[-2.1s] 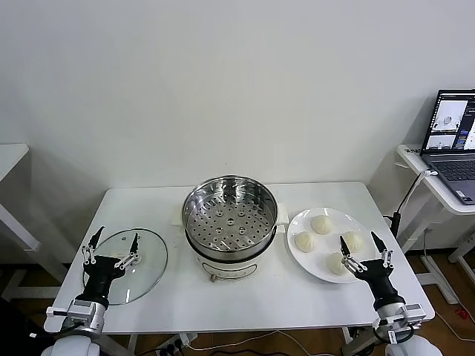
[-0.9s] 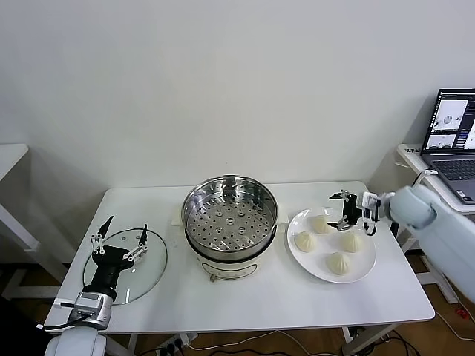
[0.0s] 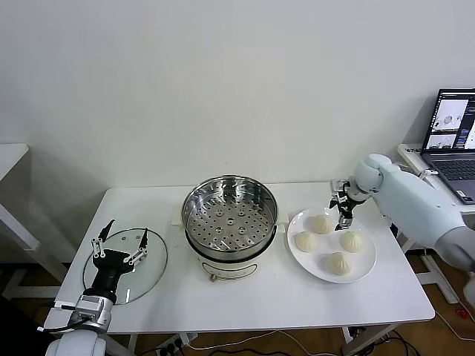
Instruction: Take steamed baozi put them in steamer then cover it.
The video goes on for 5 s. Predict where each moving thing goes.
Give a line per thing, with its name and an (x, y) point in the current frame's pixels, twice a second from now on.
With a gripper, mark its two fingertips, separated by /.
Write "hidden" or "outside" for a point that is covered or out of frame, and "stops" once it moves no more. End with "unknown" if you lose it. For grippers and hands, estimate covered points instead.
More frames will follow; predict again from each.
white baozi: (321, 225) (321, 225) (321, 225) (320, 223) (293, 204) (266, 184) (242, 184) (234, 194) (229, 201) stops
robot's left gripper: (111, 221)/(146, 230) (111, 222)/(146, 231) (111, 223)/(145, 231) (110, 222)/(145, 230) (107, 222)/(142, 231) (109, 225)/(142, 235) (115, 227)/(148, 239) (117, 227)/(149, 239) (116, 226)/(148, 238) (116, 226)/(149, 237) (118, 223)/(151, 235)
robot's right gripper: (332, 211)/(338, 233) (327, 214)/(332, 235) (325, 217)/(330, 235) (326, 205)/(331, 223) (298, 169)/(314, 185) (249, 173)/(273, 179) (231, 188)/(253, 189) (227, 194)/(249, 196) (222, 199)/(247, 201) (236, 179)/(263, 185) (297, 179)/(318, 200)

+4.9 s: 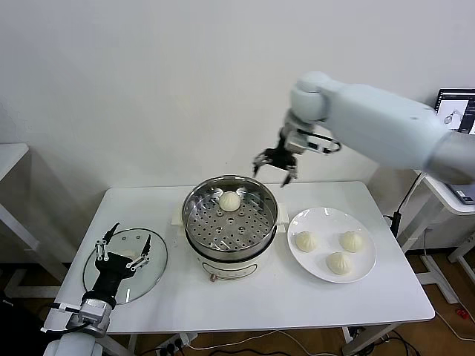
white baozi: (305, 241) (305, 241) (305, 241) (305, 241) (306, 239) (310, 229) (314, 220) (309, 211) (267, 207) (226, 202) (207, 216)
robot's left gripper: (118, 223)/(151, 236) (119, 223)/(152, 235) (120, 223)/(153, 235) (119, 223)/(152, 235) (119, 224)/(152, 235) (118, 224)/(151, 235) (117, 221)/(150, 232) (116, 218)/(150, 230) (108, 214)/(143, 226) (100, 215)/(135, 226) (99, 216)/(135, 227)
robot's right gripper: (286, 176)/(309, 194) (315, 206)/(327, 229) (314, 221)/(321, 244) (310, 229)/(317, 252) (309, 232)/(314, 252) (309, 232)/(314, 251) (318, 220)/(324, 239) (312, 188)/(317, 210) (264, 184)/(268, 206) (223, 198)/(226, 218) (212, 207)/(214, 227)

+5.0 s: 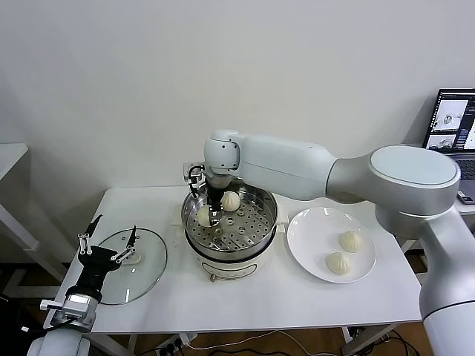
white baozi: (338, 263) (338, 263) (338, 263) (338, 263) (338, 263) (338, 263) (338, 263) (330, 237) (313, 204) (273, 178) (242, 195)
robot's right gripper: (212, 207)/(214, 227) (215, 197)/(219, 222) (286, 182)/(292, 207) (344, 216)/(351, 242) (347, 242)/(354, 267) (342, 251)/(348, 277) (339, 254)/(344, 274) (334, 236)/(338, 256) (306, 178)/(317, 198) (255, 173)/(276, 185) (231, 201)/(255, 205)

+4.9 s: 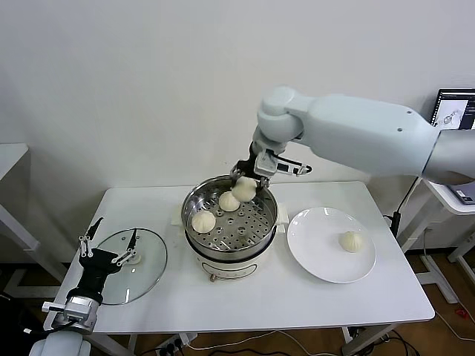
white baozi: (244, 189) (235, 217) (234, 232) (231, 239) stops
robot's left gripper: (100, 219)/(135, 230) (99, 220)/(134, 231) (98, 222)/(132, 232) (98, 222)/(133, 233) (99, 222)/(133, 232) (105, 220)/(140, 232) (111, 219)/(145, 231) stops
robot's right gripper: (234, 195)/(257, 199) (224, 223)/(248, 224) (227, 237)/(251, 238) (224, 241)/(247, 242) (219, 237)/(249, 238) (254, 201)/(283, 211) (324, 196)/(343, 220) (354, 211)/(364, 236) (356, 226)/(363, 249) (352, 229)/(359, 252) (351, 232)/(356, 251)

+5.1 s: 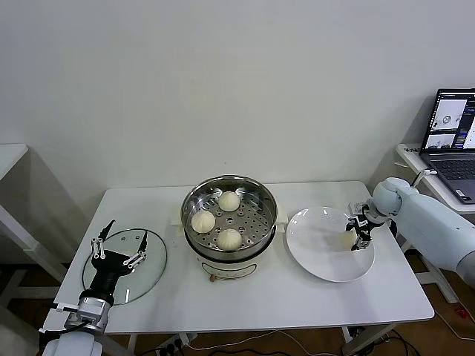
white baozi: (351, 240) (350, 223) (318, 197) (281, 192) (260, 205) (252, 213) (254, 216) stops
robot's left gripper: (112, 222)/(146, 233) (114, 219)/(148, 231) (112, 216)/(146, 227) (106, 214)/(140, 226) (100, 214)/(134, 226) (99, 216)/(133, 227) (98, 217)/(133, 228) (99, 217)/(134, 229) (100, 215)/(136, 226) (93, 213)/(129, 221) (98, 214)/(134, 221)
robot's right gripper: (351, 232)/(356, 251) (350, 212)/(354, 231) (317, 183)/(321, 203) (270, 183)/(275, 204) (257, 199)/(262, 218) (258, 206)/(262, 225) (257, 206)/(263, 229) (265, 192)/(270, 216) (284, 164)/(285, 190) (314, 117)/(297, 142) (371, 137)/(340, 147)

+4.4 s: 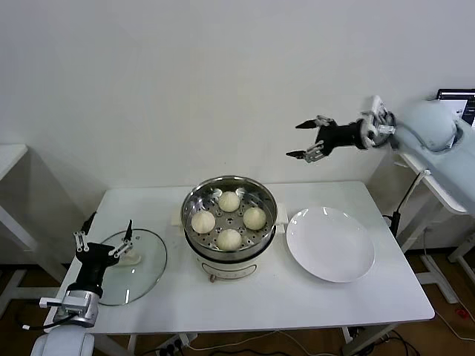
glass lid with white handle: (125, 266) (125, 266) (125, 266) (125, 266) (125, 266) (125, 266) (125, 266) (125, 266) (125, 265) (122, 262) (100, 240)
robot's left gripper: (93, 213)/(130, 221) (96, 214)/(133, 221) (93, 219)/(128, 228) (93, 236)/(114, 251) (107, 255)/(116, 271) (114, 253)/(121, 269) (118, 244)/(125, 260) (119, 234)/(125, 250) (123, 237)/(126, 245) (123, 239)/(124, 242) (96, 215)/(97, 218)
robot's right gripper: (305, 125)/(293, 151) (361, 123)/(332, 136) (382, 200)/(351, 200) (382, 226)/(353, 221) (381, 232)/(352, 227) (379, 236)/(349, 230) (377, 238)/(348, 233) (378, 240)/(348, 235) (378, 239)/(348, 234) (378, 237)/(348, 232) (378, 235)/(348, 231)

